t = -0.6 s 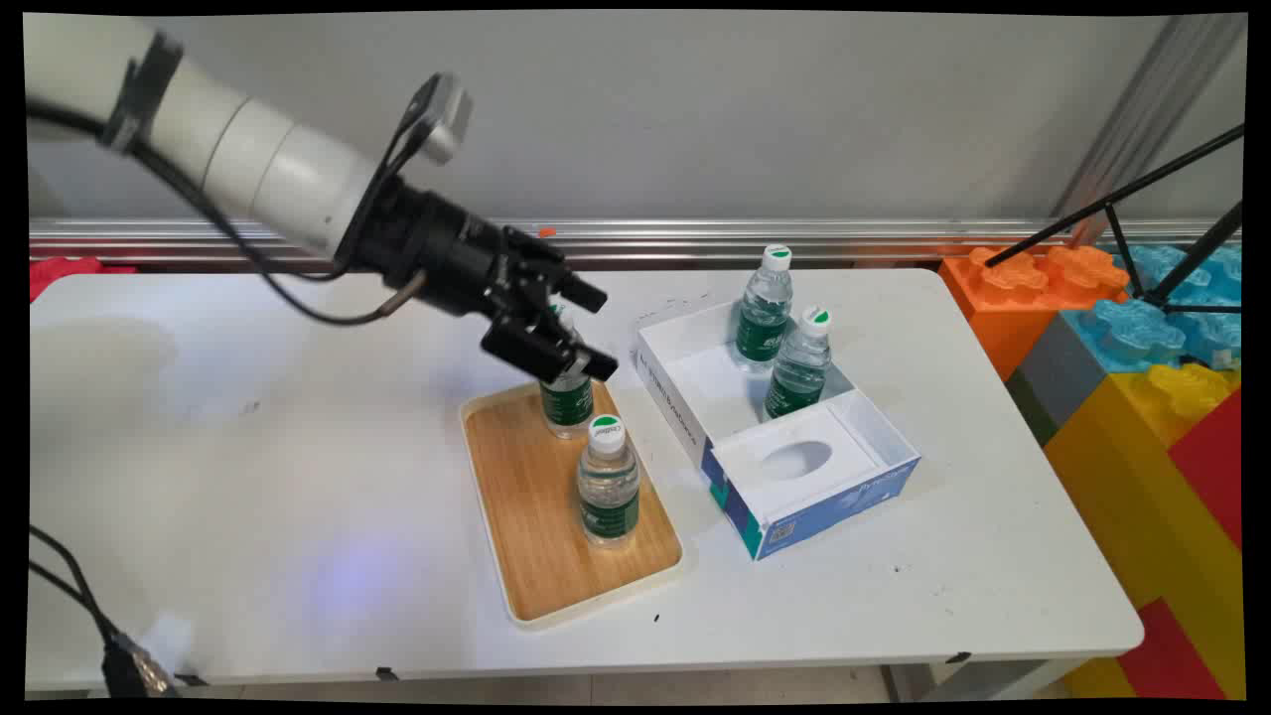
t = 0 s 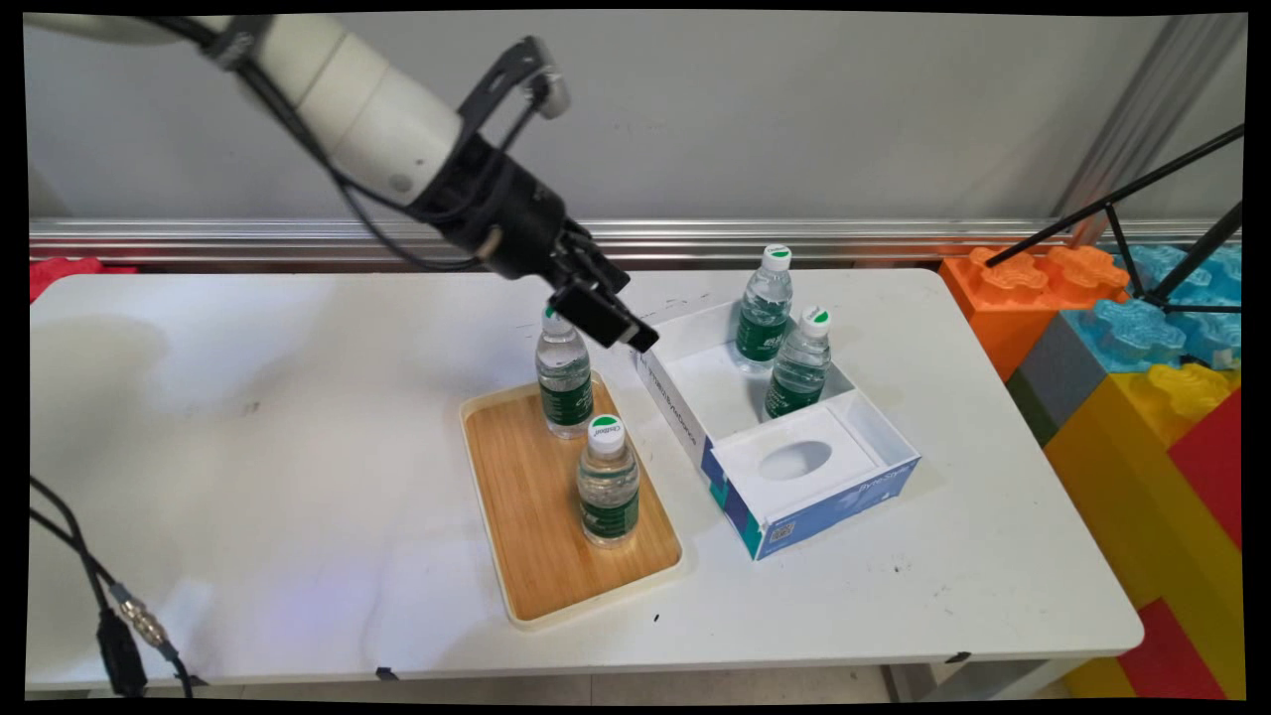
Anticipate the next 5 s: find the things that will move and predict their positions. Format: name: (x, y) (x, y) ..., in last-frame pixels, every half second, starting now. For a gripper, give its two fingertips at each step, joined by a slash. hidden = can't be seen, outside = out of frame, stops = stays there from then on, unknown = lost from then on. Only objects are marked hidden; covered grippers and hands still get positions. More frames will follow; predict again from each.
water bottle with green label: (798, 371) (798, 371) (798, 371) (798, 371) (798, 371) (798, 371) (798, 371) (799, 367) (802, 324) (775, 255) (665, 269)
black robot gripper: (651, 342)/(626, 280) (690, 354)/(669, 299) (729, 366)/(712, 318) (766, 376)/(751, 332) (801, 385)/(787, 341) (816, 388)/(803, 347) (823, 389)/(811, 351) (827, 384)/(815, 349) (832, 336)/(818, 301) (809, 260)/(797, 223) (695, 281)/(686, 238)

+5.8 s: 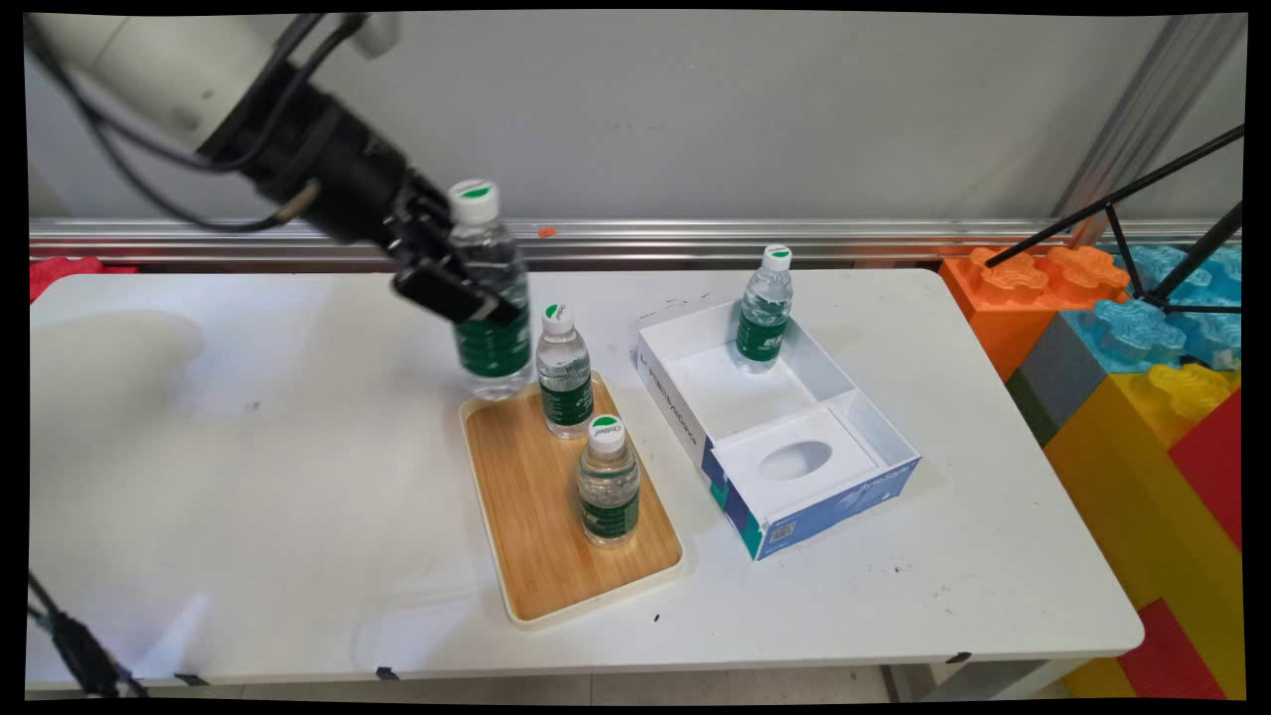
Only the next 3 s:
water bottle with green label: (489, 292) (470, 325) (451, 357) (464, 367) (469, 375) (474, 384) (479, 389)
black robot gripper: (512, 316)/(508, 260) (491, 345)/(484, 292) (469, 373)/(459, 324) (480, 382)/(470, 334) (483, 390)/(473, 342) (486, 399)/(476, 350) (490, 403)/(481, 355)

